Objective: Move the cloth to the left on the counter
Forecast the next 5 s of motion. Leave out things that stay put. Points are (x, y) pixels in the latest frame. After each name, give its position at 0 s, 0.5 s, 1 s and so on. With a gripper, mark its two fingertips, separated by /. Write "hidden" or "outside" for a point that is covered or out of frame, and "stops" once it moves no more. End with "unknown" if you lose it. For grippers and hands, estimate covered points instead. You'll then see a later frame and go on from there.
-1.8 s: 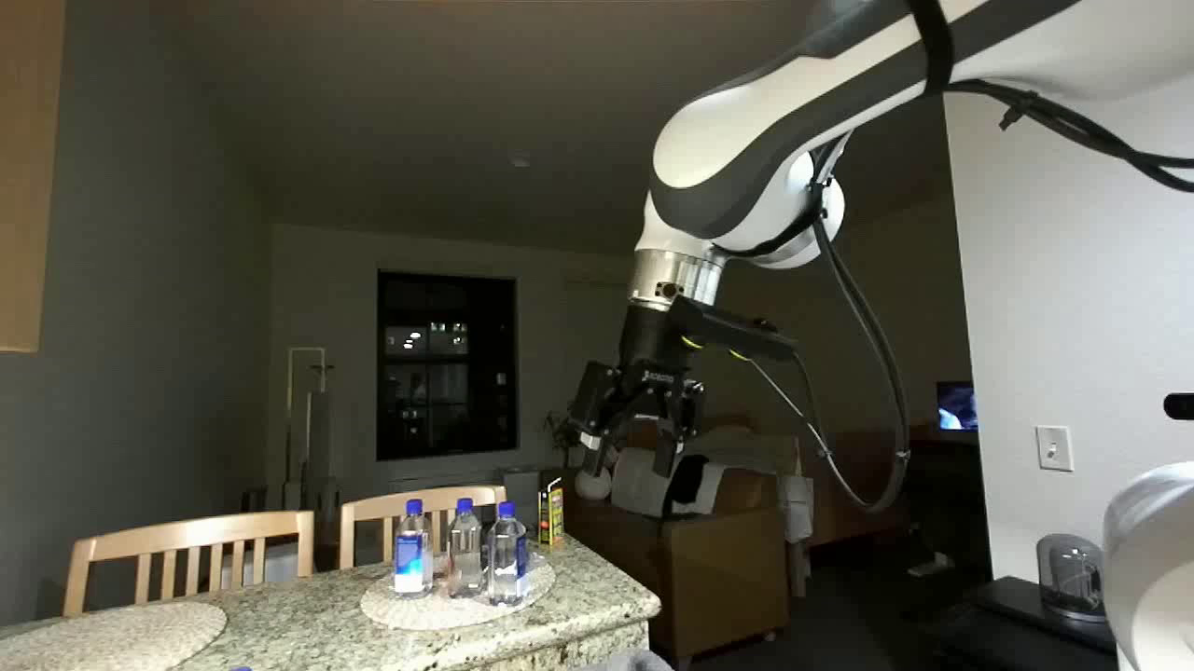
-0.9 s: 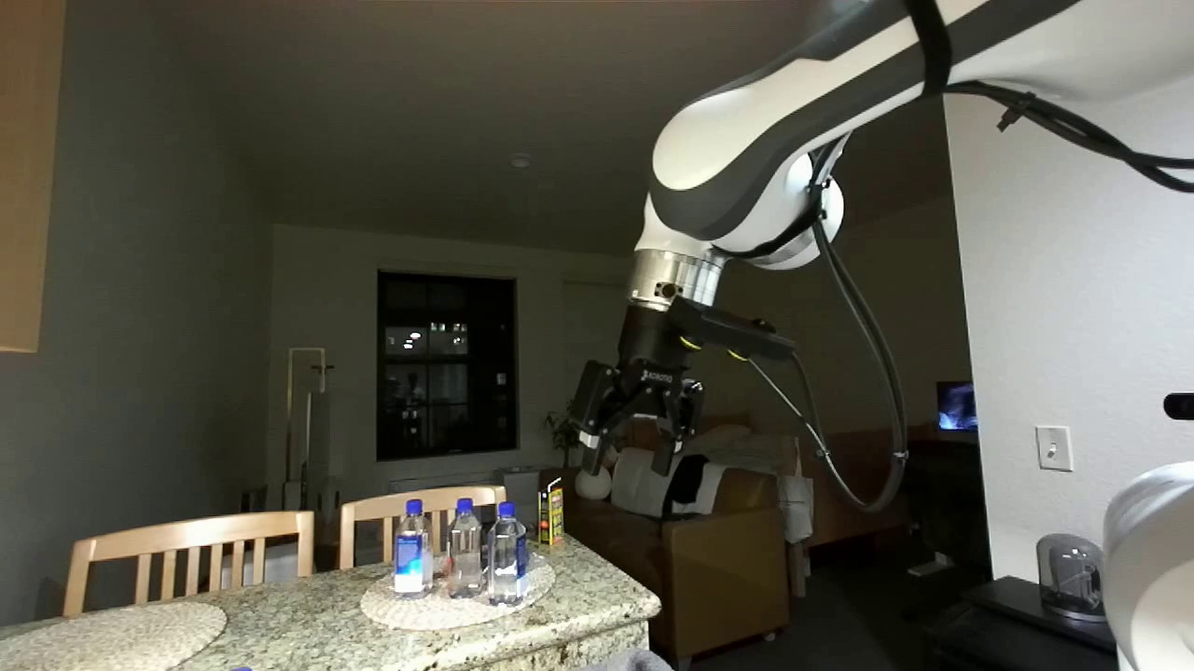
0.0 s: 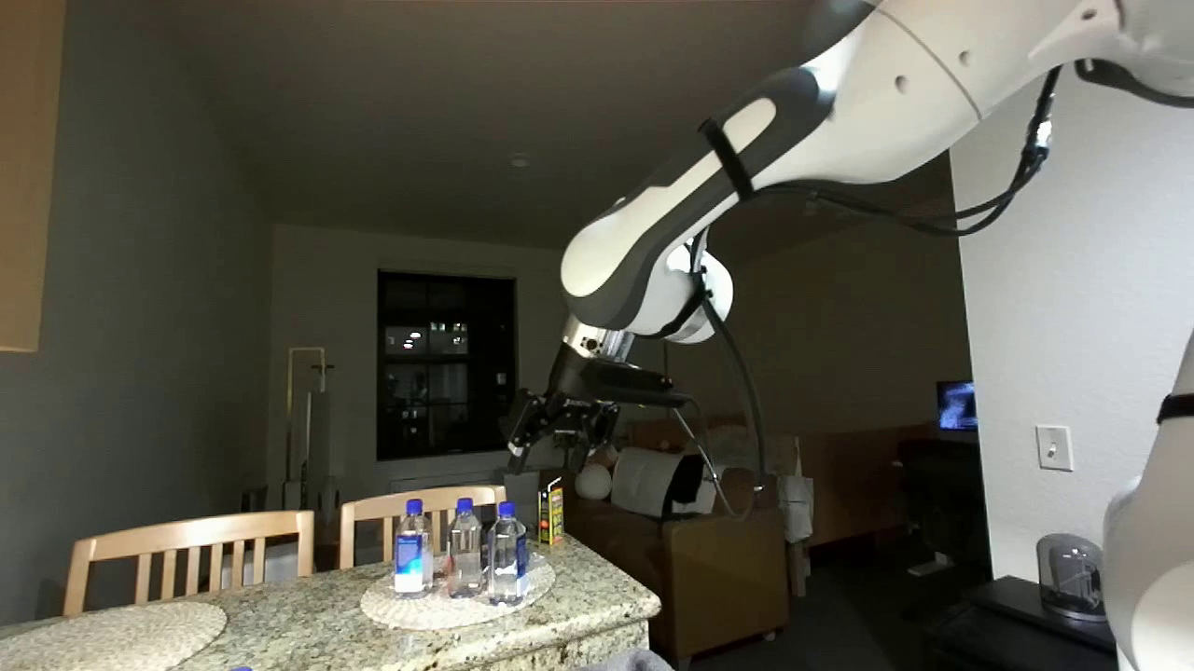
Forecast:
gripper: (572, 471)/(516, 472) (584, 503)/(536, 515) (608, 529)/(564, 546) (624, 558)/(581, 578) (639, 557)/(599, 579) (636, 563)/(595, 585) (638, 619)/(598, 648) outside outside outside outside

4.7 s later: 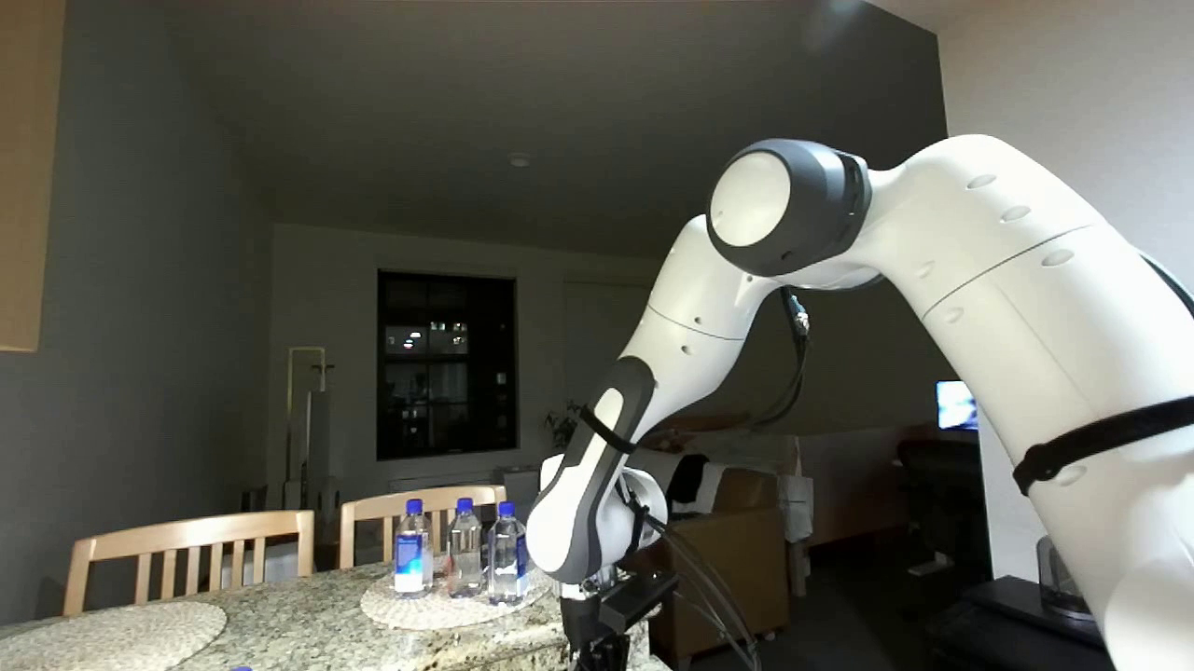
gray cloth: hidden hidden (520, 623) (487, 599) (396, 603) (395, 642) hidden hidden hidden hidden hidden
gripper: outside outside (558, 609)/(553, 613) (508, 545)/(503, 548) (420, 541)/(413, 544) (405, 613)/(395, 619) outside outside outside outside outside

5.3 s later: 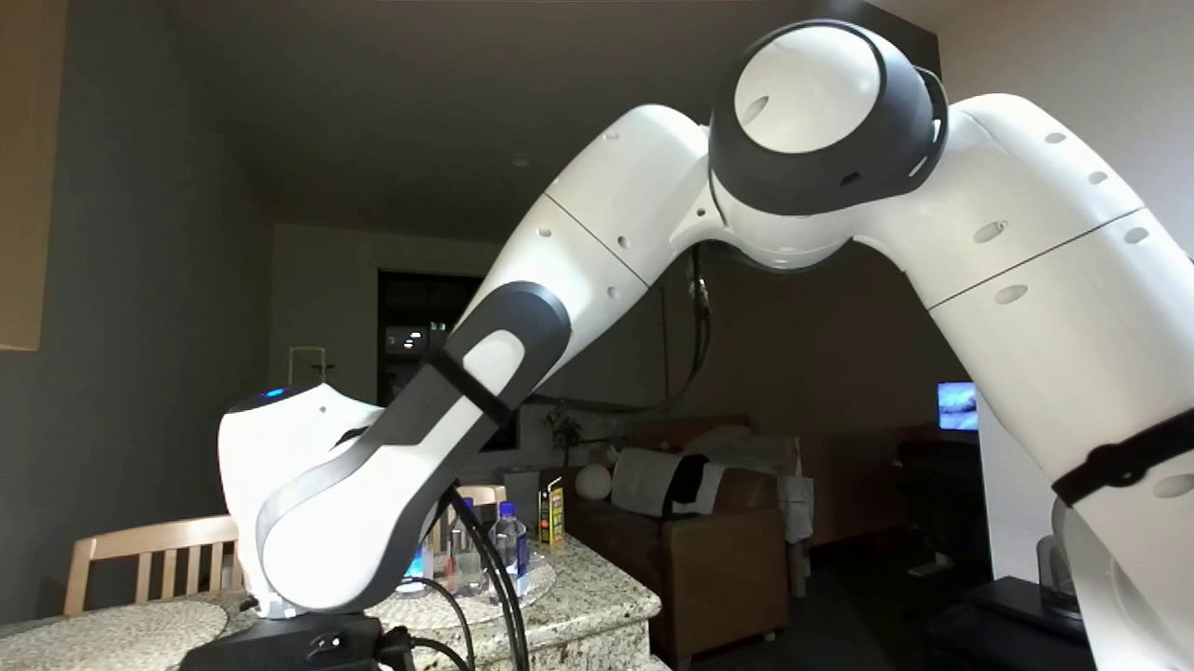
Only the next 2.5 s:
gripper: outside outside (446, 666)/outside (481, 647)/outside stops

